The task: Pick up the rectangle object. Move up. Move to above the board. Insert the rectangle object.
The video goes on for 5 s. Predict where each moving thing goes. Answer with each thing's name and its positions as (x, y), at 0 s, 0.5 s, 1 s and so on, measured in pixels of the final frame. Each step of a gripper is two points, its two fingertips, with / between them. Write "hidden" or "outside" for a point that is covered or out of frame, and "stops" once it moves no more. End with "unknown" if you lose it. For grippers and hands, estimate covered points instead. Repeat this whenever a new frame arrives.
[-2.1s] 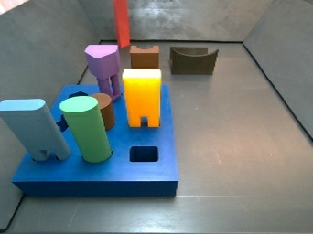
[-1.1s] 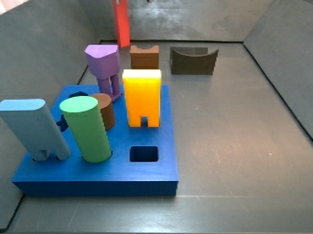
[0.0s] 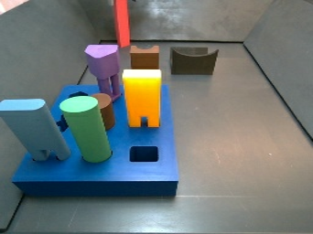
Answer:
red rectangular block: (122, 22) (122, 22) (122, 22) (122, 22) (123, 22) (121, 20) (118, 12) (115, 5) (107, 0) (100, 0) (104, 0)
gripper: (134, 1)/(114, 5) (133, 9)/(113, 13) (131, 12)/(110, 15) (125, 12)/(116, 14) (126, 12)/(117, 14) (126, 10)/(117, 11) outside outside outside outside outside

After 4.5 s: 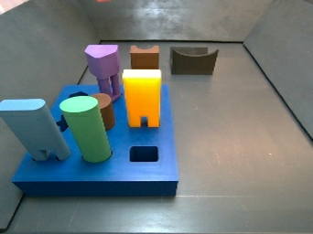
red rectangular block: (100, 0) (104, 0) (107, 0) (115, 0) (126, 1) (138, 2) (139, 12) (149, 36) (152, 57) (139, 88) (139, 101)
gripper: outside outside outside outside outside outside outside outside (169, 39)/(130, 40) (158, 80)/(124, 82) (156, 90)/(124, 92)

